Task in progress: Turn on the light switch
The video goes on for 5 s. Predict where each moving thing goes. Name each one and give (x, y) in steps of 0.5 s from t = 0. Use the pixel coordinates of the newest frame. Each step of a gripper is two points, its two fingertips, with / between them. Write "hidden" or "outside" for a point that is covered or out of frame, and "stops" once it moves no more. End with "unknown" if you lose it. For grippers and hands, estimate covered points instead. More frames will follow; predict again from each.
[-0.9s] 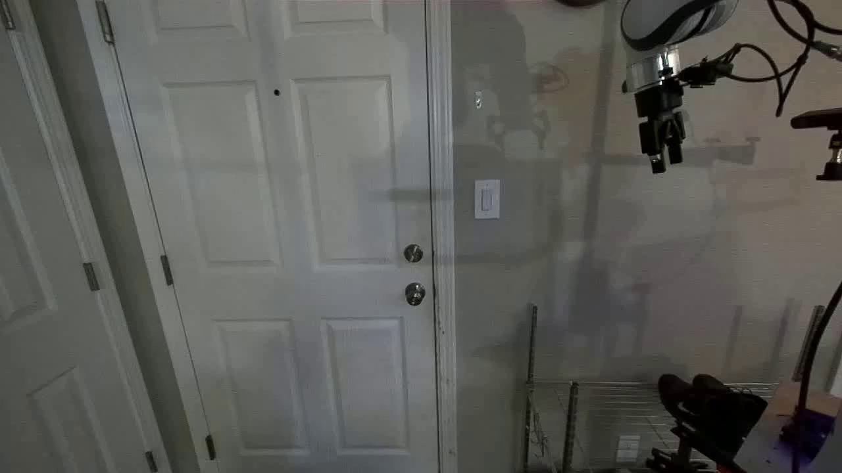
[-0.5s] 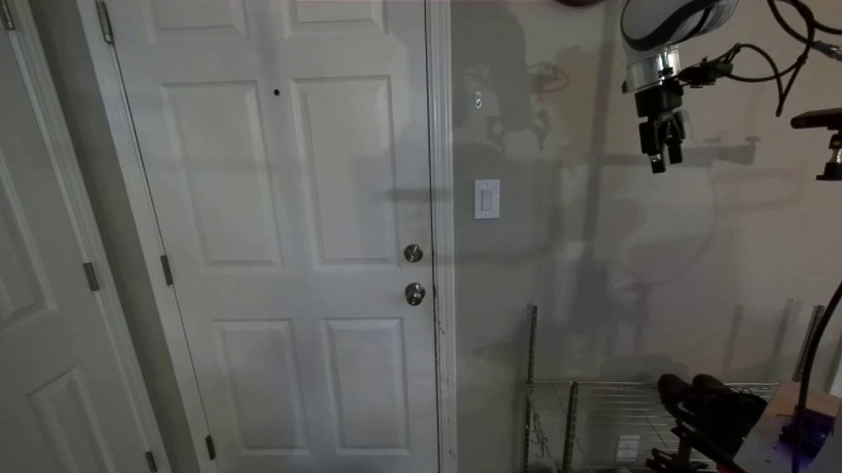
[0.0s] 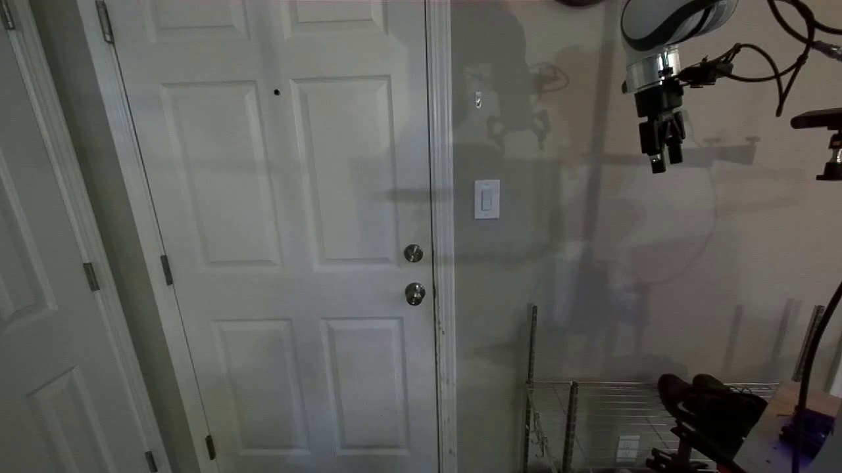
black robot gripper: (659, 171)/(676, 162) (659, 171)/(676, 162) (625, 178)/(642, 168) (582, 188)/(599, 176) (540, 195)/(558, 182) (507, 196)/(527, 185) (495, 197)/(508, 191) (495, 197)/(499, 195) stops

